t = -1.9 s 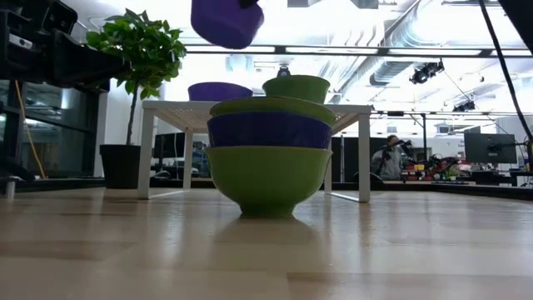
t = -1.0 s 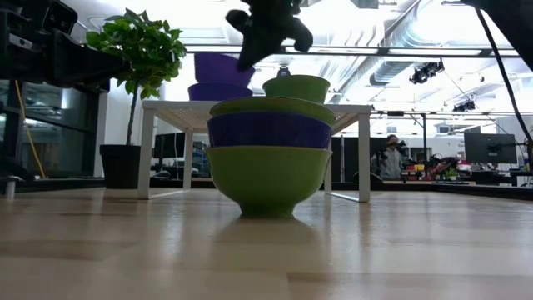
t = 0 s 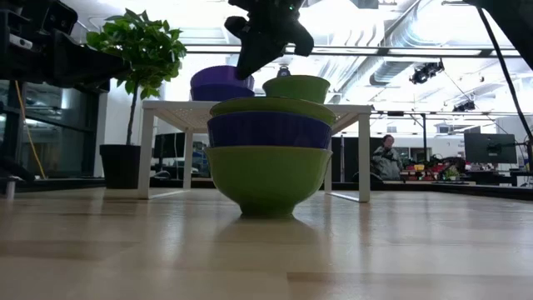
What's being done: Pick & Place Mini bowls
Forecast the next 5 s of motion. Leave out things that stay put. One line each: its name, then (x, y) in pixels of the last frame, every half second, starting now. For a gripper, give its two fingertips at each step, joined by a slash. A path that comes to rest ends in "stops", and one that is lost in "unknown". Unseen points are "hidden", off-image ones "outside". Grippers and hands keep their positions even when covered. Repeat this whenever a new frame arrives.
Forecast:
right gripper: (241, 79)/(236, 77) (241, 65)/(232, 62) (240, 47)/(231, 44) (232, 19)/(227, 15) outside outside (248, 43)/(239, 39) (260, 71)/(252, 67) (262, 91)/(256, 89) (254, 104)/(252, 102) (248, 111)/(250, 108)

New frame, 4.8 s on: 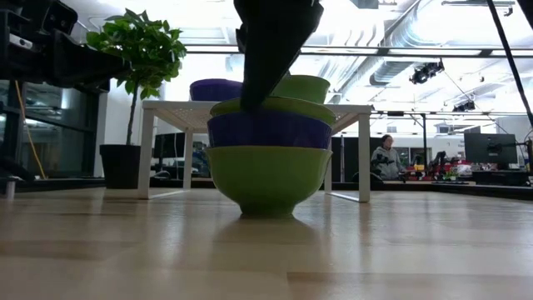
green mini bowl: (272, 136) (258, 136) (252, 130) (249, 122) (247, 114) (243, 109) (237, 106) (228, 103) (226, 106) (229, 125) (229, 125)
purple mini bowl: (270, 148) (259, 148) (253, 142) (251, 133) (249, 124) (245, 119) (238, 116) (228, 113) (226, 116) (228, 136) (228, 136)
green mini bowl: (268, 179) (259, 178) (254, 178) (251, 178) (248, 178) (244, 177) (236, 177) (227, 177) stops
right gripper: (248, 111)/(250, 107) (248, 111)/(250, 108) (247, 103)/(248, 101) (244, 91)/(246, 90) (242, 79)/(244, 79) (235, 71)/(238, 73) (226, 67)/(230, 68) (216, 63)/(220, 65) (212, 65)/(216, 67) (212, 91)/(216, 91) (206, 89)/(211, 89)

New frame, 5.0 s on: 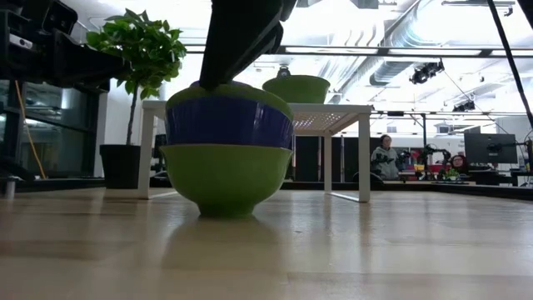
green mini bowl: (229, 125) (227, 126) (217, 125) (217, 123) (216, 121) (217, 122) (218, 125) (219, 127) (221, 127) (223, 119) (224, 106)
purple mini bowl: (228, 136) (227, 136) (219, 137) (219, 137) (218, 137) (218, 136) (218, 136) (219, 138) (220, 138) (222, 130) (223, 119)
right gripper: (207, 88)/(212, 89) (202, 94)/(208, 93) (201, 96)/(207, 95) (201, 93)/(207, 92) (202, 89)/(207, 89) (207, 92)/(211, 91) (217, 96)/(220, 95) (218, 101)/(221, 99) (217, 101)/(220, 100) (218, 92)/(222, 91) (219, 76)/(223, 76)

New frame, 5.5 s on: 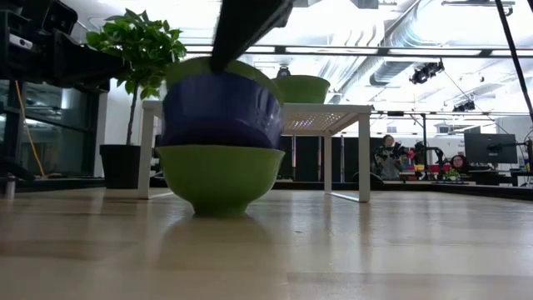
green mini bowl: (222, 102) (212, 90) (206, 80) (205, 73) (205, 65) (212, 37) (226, 0) (240, 1) (262, 7) (292, 35) (297, 52)
purple mini bowl: (222, 116) (220, 136) (219, 148) stops
right gripper: (216, 71)/(219, 71) (203, 61)/(207, 61) (197, 50)/(201, 51) (199, 38)/(203, 39) (201, 26)/(205, 27) (207, 5)/(211, 7) outside outside outside (299, 17)/(297, 15) (301, 36)/(298, 34)

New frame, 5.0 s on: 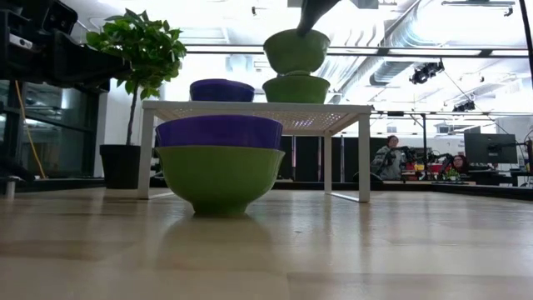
green mini bowl: (297, 52) (297, 58) (294, 69) (297, 70) (297, 71) (297, 73) (294, 80) (296, 84) stops
right gripper: (301, 36)/(298, 34) (298, 43)/(297, 42) (297, 56)/(295, 54) (298, 57)/(297, 55) (298, 58)/(297, 56) (296, 59)/(294, 58) (293, 67)/(291, 65) (297, 71)/(295, 70) (301, 75)/(298, 73) (303, 70)/(297, 68) (308, 48)/(301, 46)

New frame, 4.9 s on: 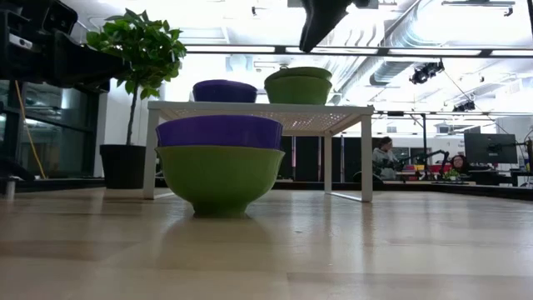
right gripper: (307, 52)/(301, 50) (313, 28)/(304, 29) outside outside outside outside outside outside (154, 9)/(162, 4) (187, 54)/(193, 51) (228, 77)/(247, 77)

